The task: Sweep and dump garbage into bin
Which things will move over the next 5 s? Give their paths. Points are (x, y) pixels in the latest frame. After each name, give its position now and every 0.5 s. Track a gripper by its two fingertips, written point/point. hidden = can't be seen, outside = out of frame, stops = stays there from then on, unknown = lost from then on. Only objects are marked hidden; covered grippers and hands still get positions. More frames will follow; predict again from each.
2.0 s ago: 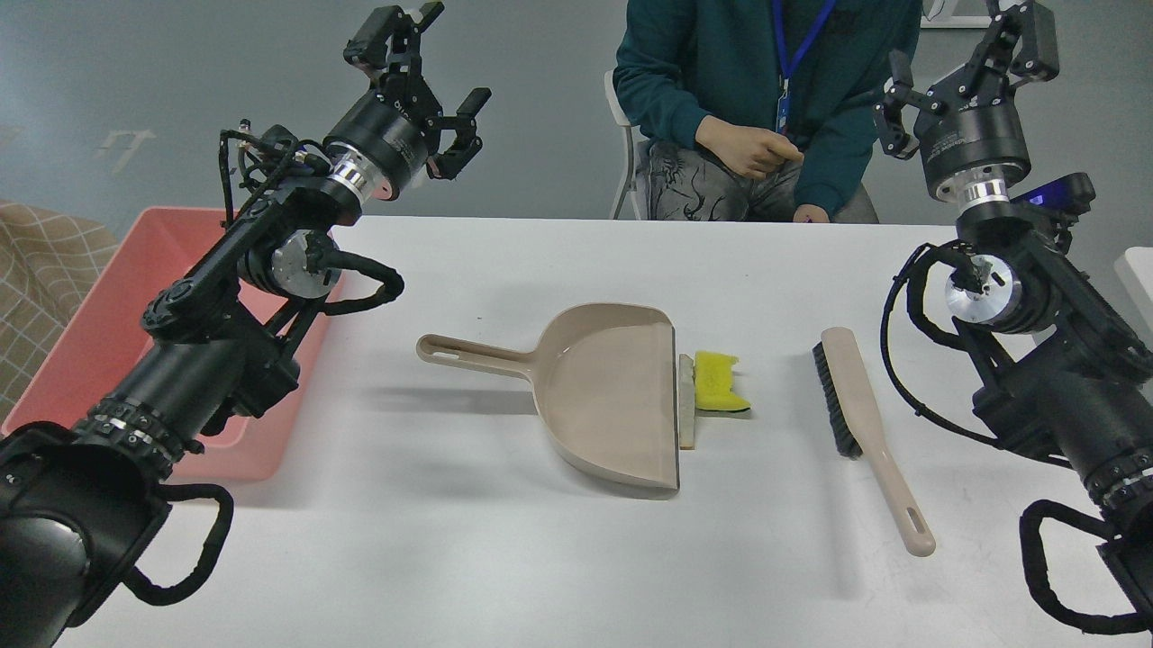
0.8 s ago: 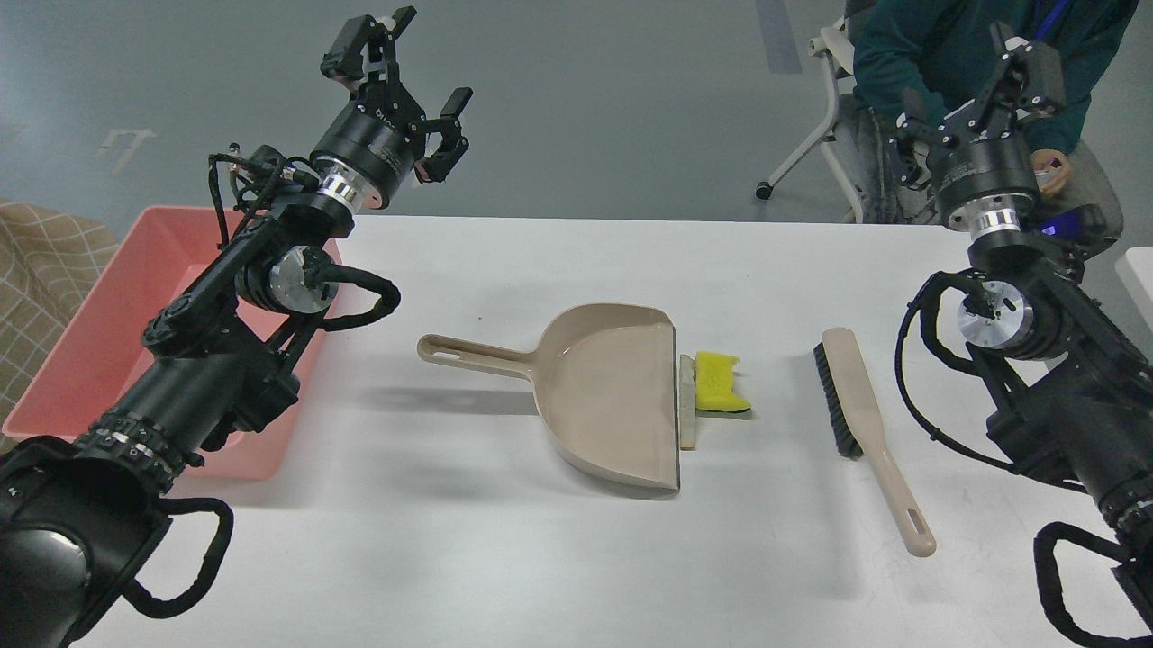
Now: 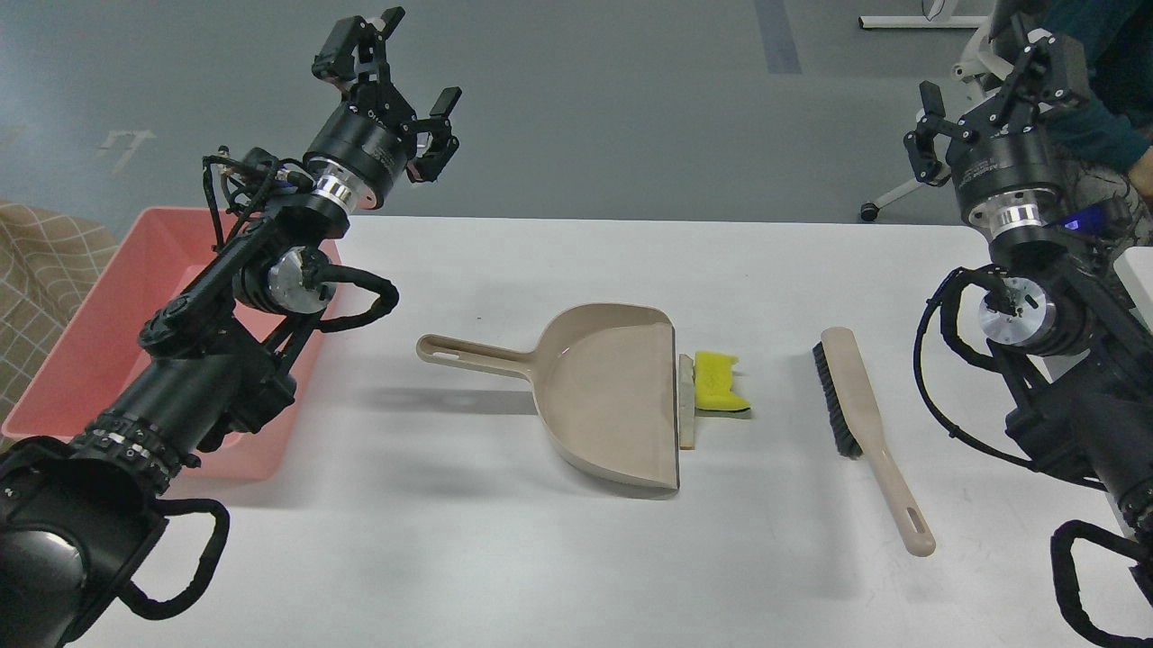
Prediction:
robot's left gripper: (399, 16)/(452, 89) (406, 16)/(459, 89) (411, 17)/(465, 90) (414, 22)/(468, 94) (441, 48)/(476, 124) (440, 236)/(423, 271) (439, 344)/(417, 376) (446, 333)/(426, 372) (477, 328)/(456, 366) (483, 322)/(468, 346) (481, 338)/(481, 338)
robot's right gripper: (1020, 20)/(932, 82) (1009, 15)/(921, 77) (999, 12)/(912, 75) (998, 9)/(911, 73) (989, 12)/(903, 76) (989, 11)/(904, 75) (988, 17)/(903, 81) (981, 20)/(898, 84) stops

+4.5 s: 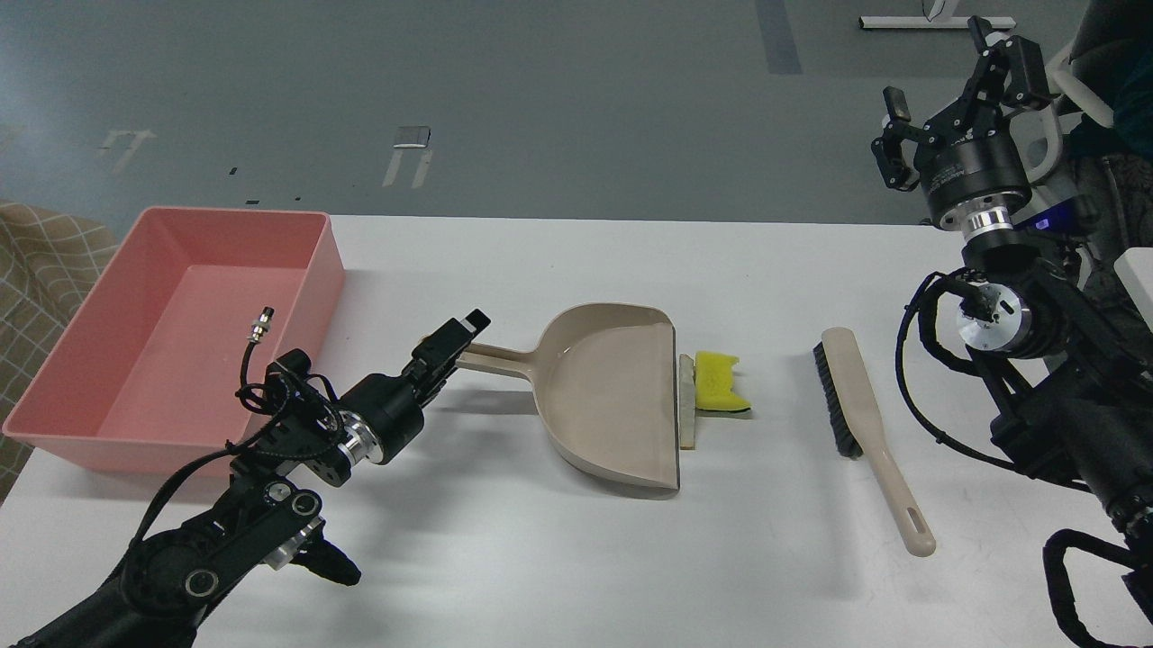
beige hand brush: (865, 427) (865, 427) (865, 427) (865, 427) (865, 427) (865, 427) (865, 427) (855, 427) (842, 428) (852, 398) (738, 413)
yellow sponge piece: (719, 383) (719, 383) (719, 383) (719, 383) (719, 383) (719, 383) (719, 383) (719, 383) (719, 383) (719, 383) (639, 373)
white bread piece: (686, 401) (686, 401) (686, 401) (686, 401) (686, 401) (686, 401) (686, 401) (686, 401) (686, 401) (686, 401) (631, 412)
robot's left gripper: (483, 322)/(469, 345) (481, 338)/(481, 338) (482, 326)/(482, 326) (479, 323)/(479, 323) stops
robot's right gripper: (978, 23)/(896, 87) (978, 21)/(896, 85) (979, 15)/(915, 90) (898, 250)/(924, 295) (930, 448)/(983, 466) (881, 477)/(926, 484) (869, 481)/(897, 485) (854, 485)/(879, 488) (865, 486)/(865, 486) (874, 453)/(874, 453) (768, 483)/(768, 483)

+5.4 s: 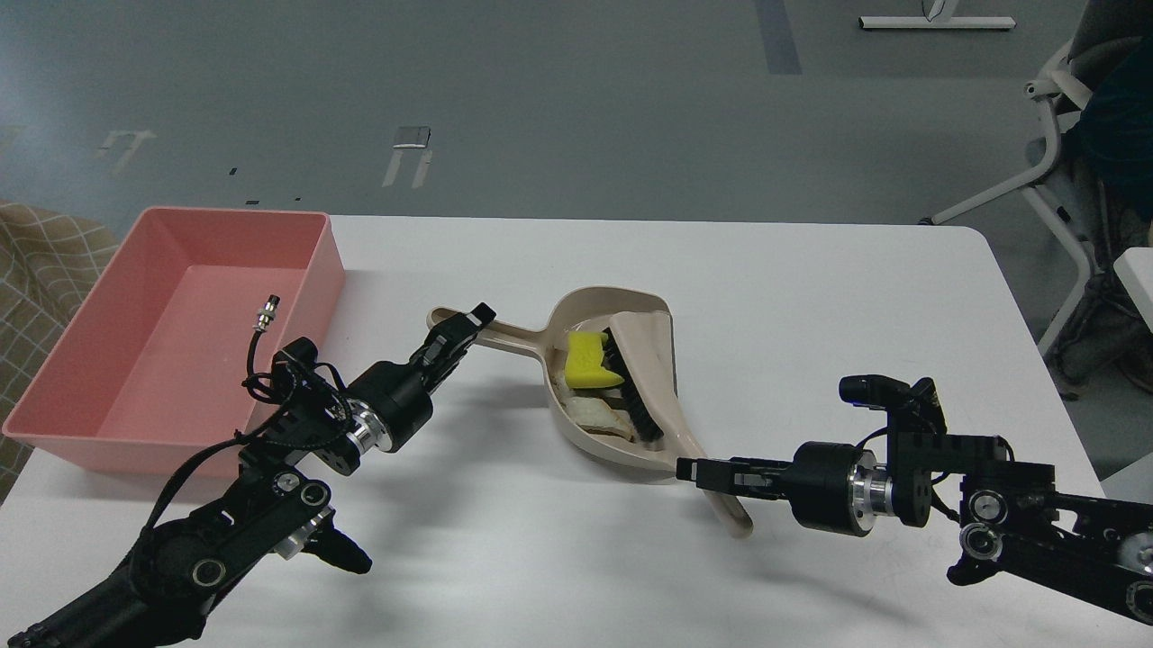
beige dustpan: (598, 371) (577, 276) (399, 220) (188, 184) (95, 223) (110, 70) (419, 121) (579, 268) (628, 341) (626, 355) (626, 359)
beige hand brush: (667, 409) (797, 368) (847, 364) (872, 370) (856, 377) (842, 381) (842, 382) (856, 384) (861, 385) stops
yellow sponge piece: (591, 362) (579, 269) (403, 209) (191, 167) (223, 299) (229, 325) stops
white bread piece: (600, 418) (577, 313) (408, 256) (207, 223) (174, 299) (200, 301) stops
robot's left gripper: (486, 318)/(486, 318) (454, 272)/(454, 272) (283, 164)/(283, 164) outside outside outside (340, 102)/(340, 102) (518, 247)/(518, 247) (511, 295)/(511, 295) (523, 288)/(498, 327) (518, 327)/(492, 364)
robot's right gripper: (684, 467)/(684, 467) (805, 420)/(805, 420) (889, 427)/(889, 427) (878, 433)/(878, 433) (863, 437)/(863, 437) (853, 441)/(853, 441) (855, 443)/(855, 443) (870, 445)/(870, 445) stops

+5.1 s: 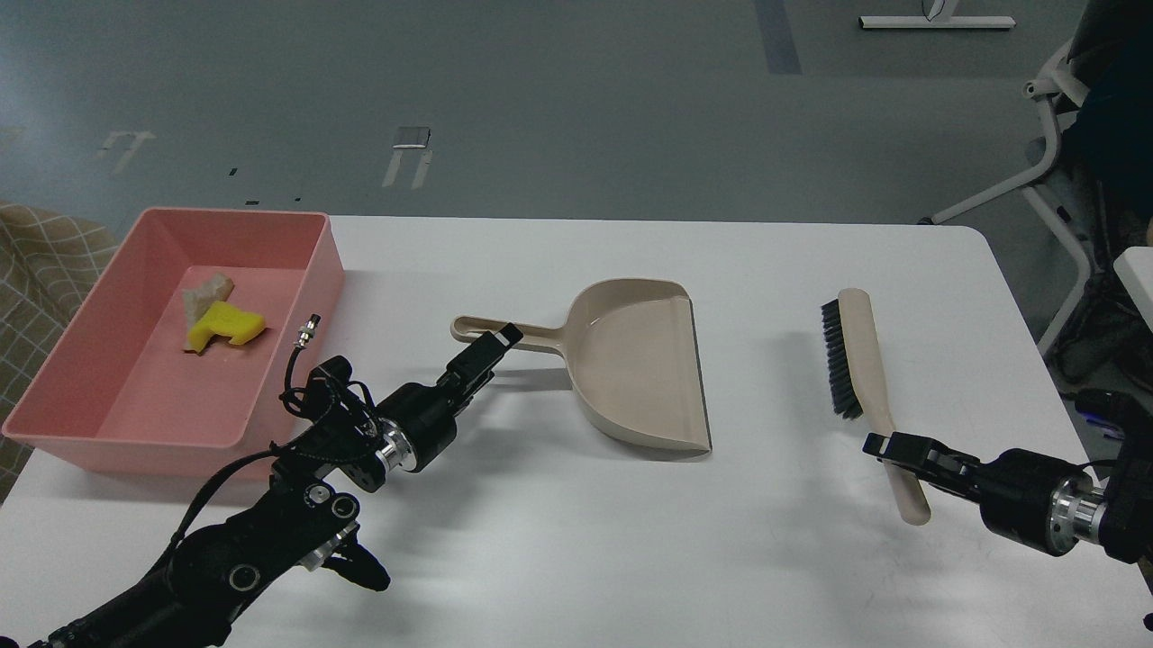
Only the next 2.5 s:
beige hand brush: (868, 391) (850, 407) (815, 435) (780, 464) stops
robot's left gripper: (515, 334)/(490, 370) (502, 354)/(478, 389) (500, 353)/(476, 388) (441, 356)/(425, 393) (279, 43)/(318, 120) outside/(380, 4)
robot's right gripper: (872, 450)/(872, 450) (851, 459)/(866, 470) (851, 457)/(881, 477) (923, 404)/(966, 441) (1054, 122)/(1056, 188) outside/(1054, 28)

